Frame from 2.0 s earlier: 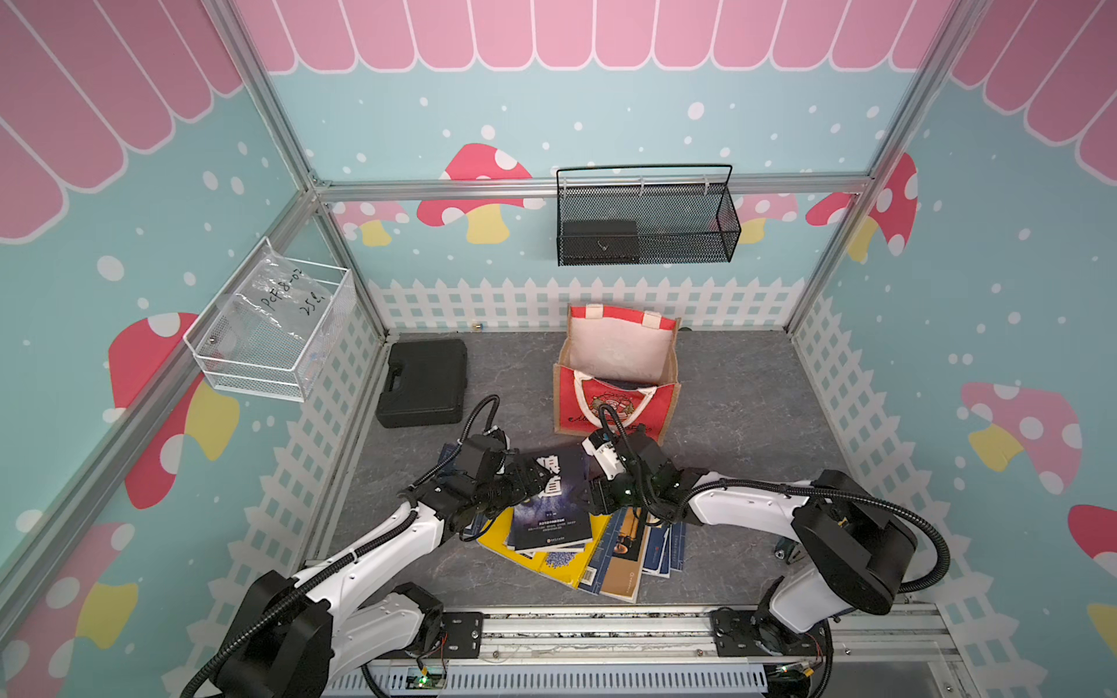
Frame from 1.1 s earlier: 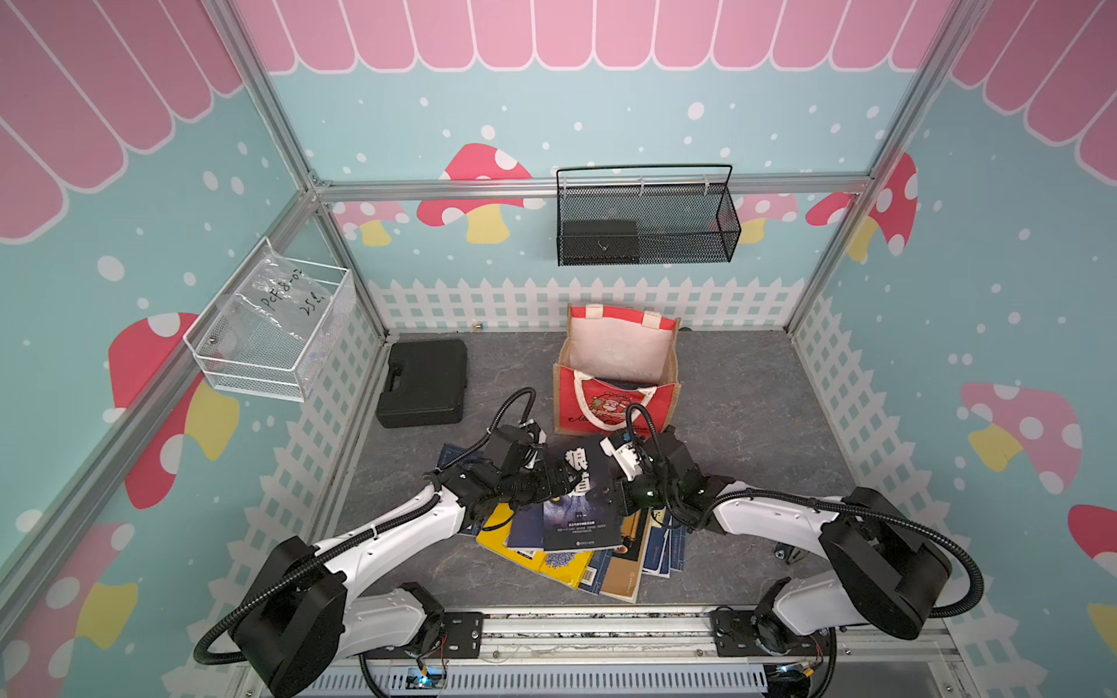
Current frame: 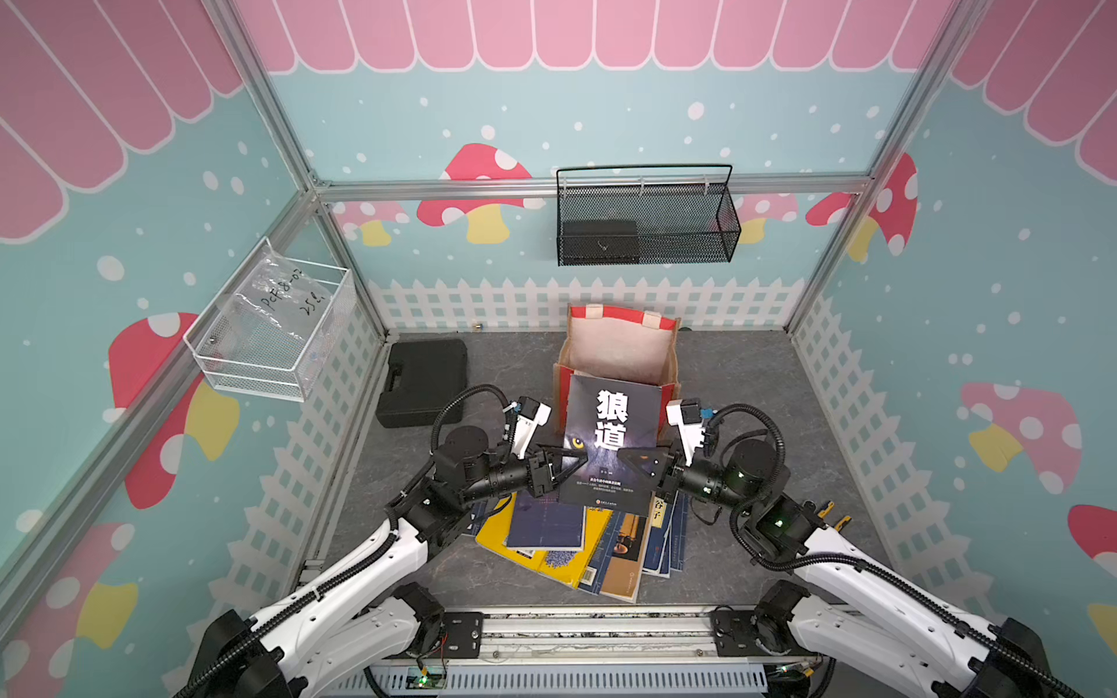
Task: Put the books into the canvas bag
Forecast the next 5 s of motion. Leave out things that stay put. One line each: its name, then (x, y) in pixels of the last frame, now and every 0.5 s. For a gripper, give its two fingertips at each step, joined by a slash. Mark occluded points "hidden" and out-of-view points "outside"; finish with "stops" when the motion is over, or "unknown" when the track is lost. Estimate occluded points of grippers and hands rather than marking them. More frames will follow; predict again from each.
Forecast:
dark book with wolf cover: (609, 441) (620, 431) (597, 474) (595, 488) (600, 451) (625, 336) (656, 303) (635, 323) (619, 352) (615, 369) (608, 381)
robot's left gripper: (579, 453)/(586, 457) (588, 432)/(591, 434) (568, 477)/(570, 482) (566, 489)/(567, 495) (557, 454)/(571, 487) (530, 417)/(559, 449) (523, 408)/(554, 435) (515, 404)/(547, 431) stops
robot's right gripper: (619, 451)/(621, 448) (614, 450)/(630, 424) (648, 435)/(678, 387) (625, 476)/(628, 437) (628, 451)/(629, 443) (664, 316)/(667, 313) (692, 295)/(695, 296) (657, 309)/(661, 310) (636, 343)/(641, 346) (624, 345)/(630, 349) (616, 330)/(641, 346)

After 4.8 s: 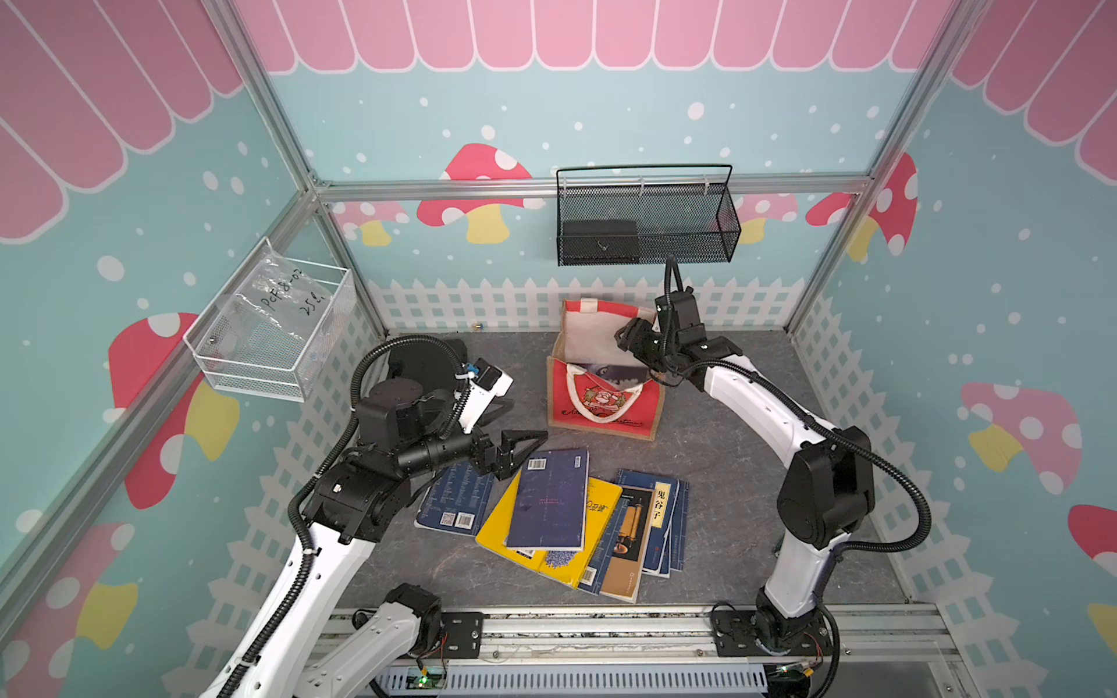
purple-blue book with barcode: (548, 499) (548, 499) (548, 499) (548, 499) (548, 499) (550, 496) (558, 483) (572, 459) (604, 430) (615, 417) (606, 443)
robot's left gripper: (514, 404)/(545, 435) (521, 415)/(553, 433) (520, 463)/(555, 455) (506, 496)/(543, 482) (511, 496)/(545, 481) (518, 495)/(550, 480) (524, 488)/(554, 474) (525, 464)/(550, 462) (563, 442)/(570, 447) (583, 432)/(584, 433) (569, 446)/(571, 448)
robot's right gripper: (617, 334)/(638, 348) (622, 320)/(651, 332) (625, 349)/(658, 338) (593, 476)/(620, 453) (572, 476)/(602, 465) (562, 463)/(583, 458) (566, 447)/(570, 445) (587, 416)/(591, 414) (642, 394)/(645, 392) (654, 387)/(660, 387) (657, 395)/(681, 366)

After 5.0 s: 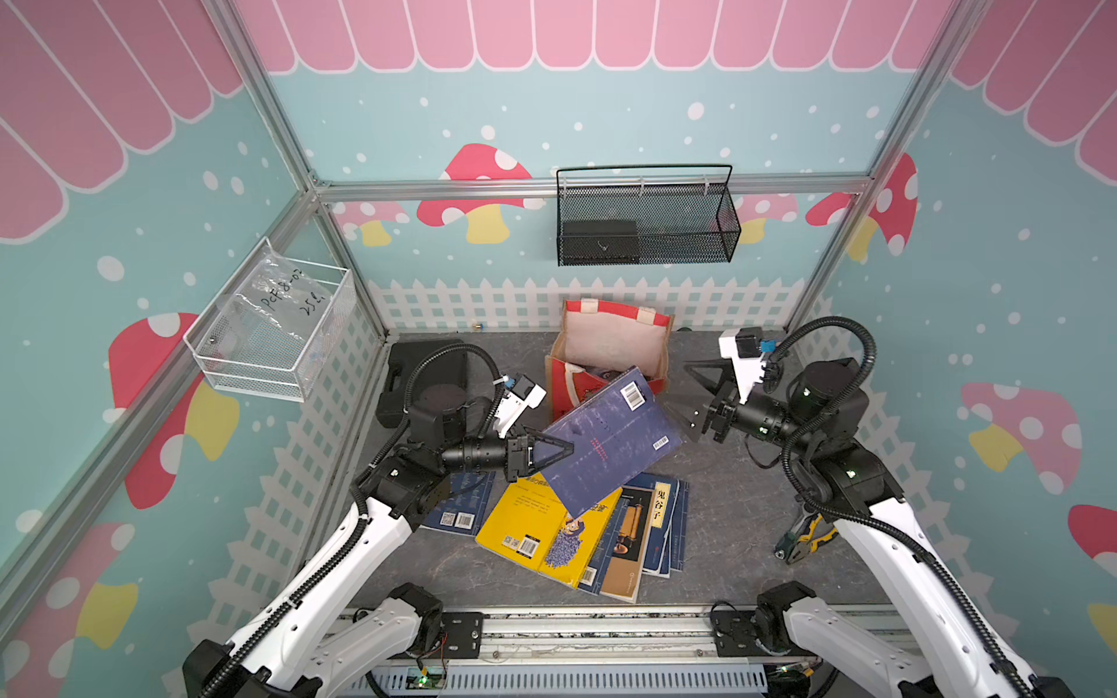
purple-blue book with barcode: (606, 443) (602, 475) (600, 471) (606, 359) (646, 316) (620, 342) (607, 342) (601, 371) stops
robot's left gripper: (569, 446)/(571, 448) (566, 472)/(568, 475) (562, 469)/(563, 472) (517, 418)/(538, 429) (493, 410)/(523, 418) (492, 410)/(527, 420) (492, 415)/(529, 429) (491, 416)/(530, 432) (503, 431)/(539, 434) (499, 460)/(533, 446) (490, 485)/(524, 465)
robot's right gripper: (657, 395)/(681, 366) (643, 453)/(650, 420) (647, 456)/(646, 452) (654, 362)/(655, 359) (678, 317)/(681, 319) (648, 340)/(651, 343) (622, 335)/(626, 338) (619, 329)/(635, 344) (614, 318)/(646, 331) (571, 406)/(600, 384) (558, 508)/(589, 491)

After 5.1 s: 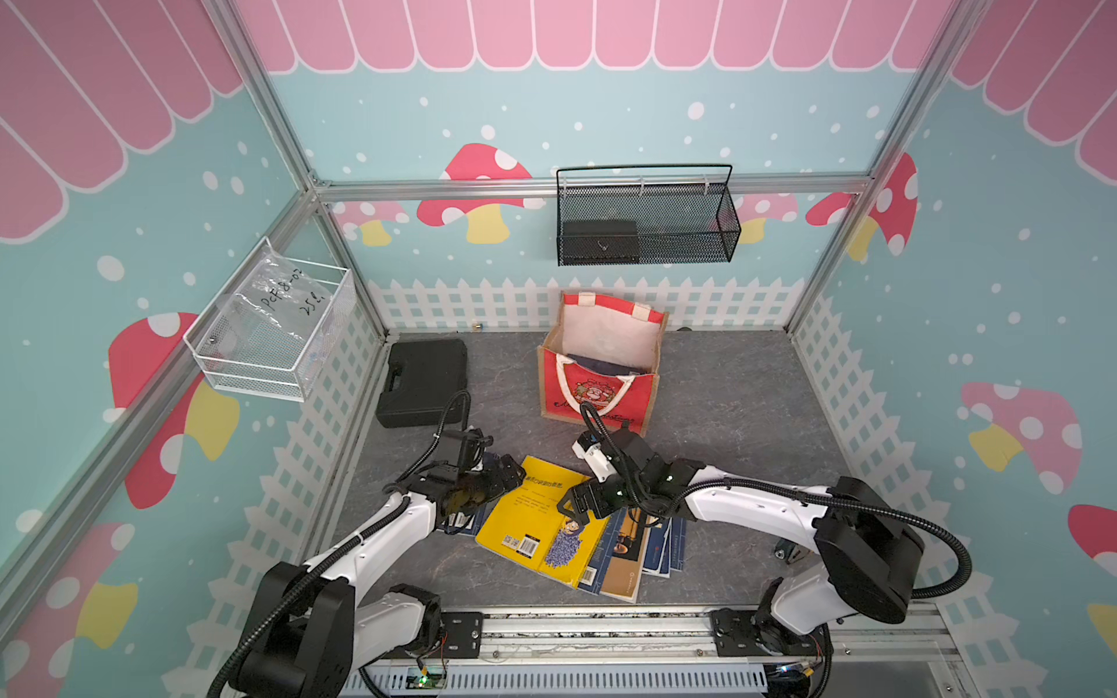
yellow book with barcode: (529, 513) (534, 511) (550, 499) (552, 497) (557, 481) (568, 477) (591, 492) (596, 504) (584, 493) (581, 452) (583, 412)
robot's left gripper: (490, 493)/(524, 473) (500, 507)/(532, 486) (518, 504)/(550, 483) (523, 502)/(553, 481) (531, 496)/(560, 477) (514, 455)/(545, 449) (528, 420)/(558, 434) (563, 459)/(579, 488) (572, 476)/(574, 480) (538, 420)/(539, 423) (536, 406)/(537, 410)
robot's right gripper: (559, 507)/(591, 491) (556, 497)/(592, 482) (562, 481)/(599, 470) (560, 479)/(593, 470) (569, 452)/(576, 450) (579, 440)/(584, 438) (599, 464)/(601, 458) (606, 486)/(605, 479) (604, 481)/(602, 463) (630, 478)/(636, 440) (629, 446)/(628, 436)

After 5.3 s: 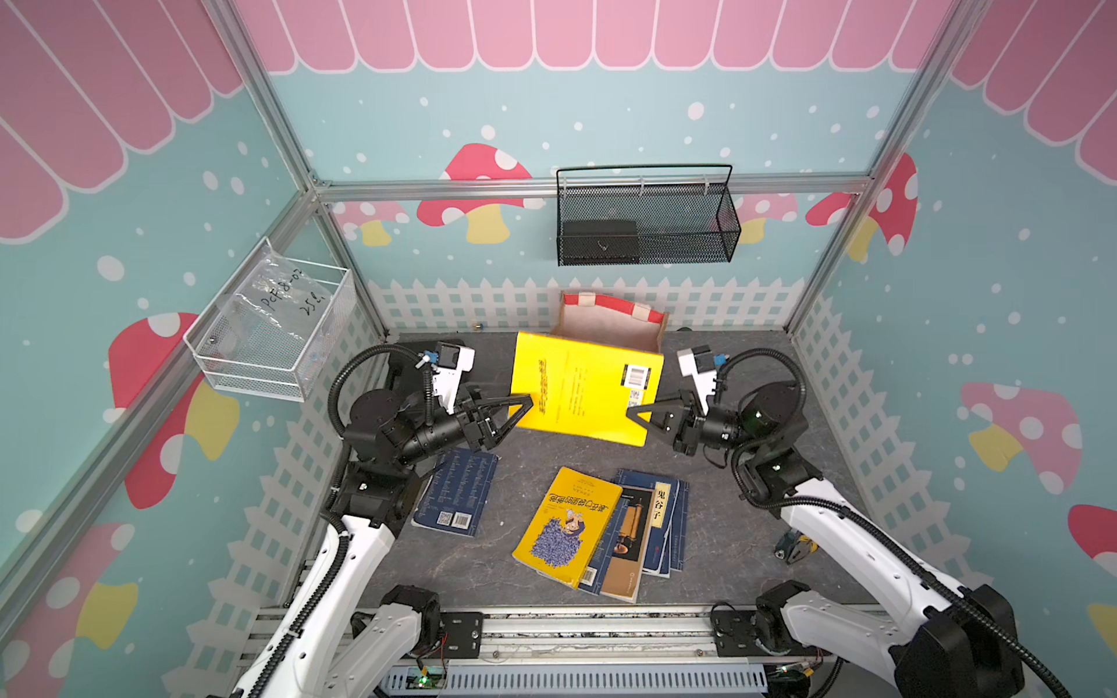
yellow book with barcode: (585, 387) (620, 331) (617, 325) (609, 328) (606, 341) (604, 356) (602, 372) stops
robot's left gripper: (518, 388)/(531, 401) (485, 402)/(516, 410) (481, 403)/(513, 411) (479, 406)/(513, 415) (476, 406)/(511, 417) (474, 406)/(510, 417) (490, 413)/(524, 422) (528, 454)/(559, 453) (524, 491)/(557, 485) (522, 505)/(556, 497) (529, 503)/(561, 494)
robot's right gripper: (629, 409)/(629, 405) (655, 327)/(658, 329) (645, 335)/(647, 338) (630, 334)/(634, 338) (615, 335)/(619, 339) (611, 336)/(616, 340) (597, 323)/(621, 341) (598, 336)/(630, 338) (593, 472)/(622, 457) (587, 521)/(614, 505) (577, 514)/(606, 500)

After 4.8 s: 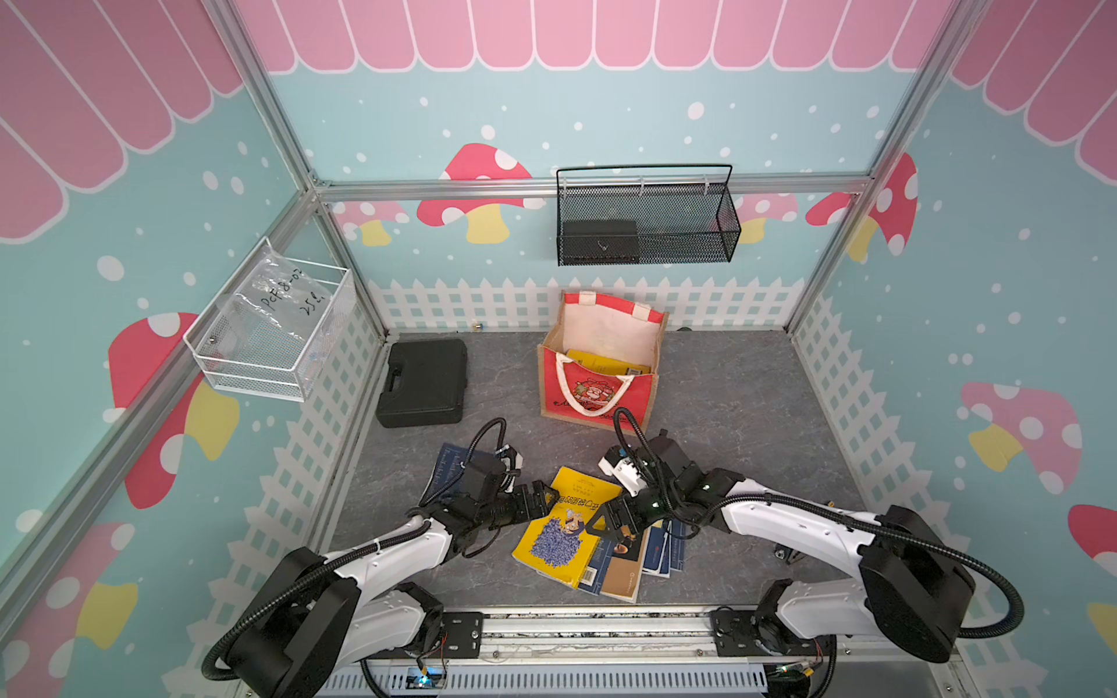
yellow book with blue illustration: (567, 527) (557, 523) (559, 524) (566, 529) (568, 532) (564, 528) (564, 526) (568, 518) (574, 506) stops
robot's left gripper: (526, 505)/(558, 496) (535, 496)/(566, 487) (541, 495)/(572, 485) (554, 491)/(583, 481) (555, 488)/(586, 479) (500, 536)/(538, 515) (495, 565)/(529, 534) (523, 549)/(556, 519) (537, 530)/(569, 504) stops
robot's right gripper: (587, 529)/(614, 514) (588, 486)/(619, 476) (586, 491)/(612, 480) (588, 486)/(598, 480) (592, 486)/(601, 480) (594, 493)/(614, 478) (593, 497)/(615, 479) (591, 499)/(611, 480) (595, 480)/(609, 469) (597, 474)/(608, 465) (603, 477)/(626, 465)

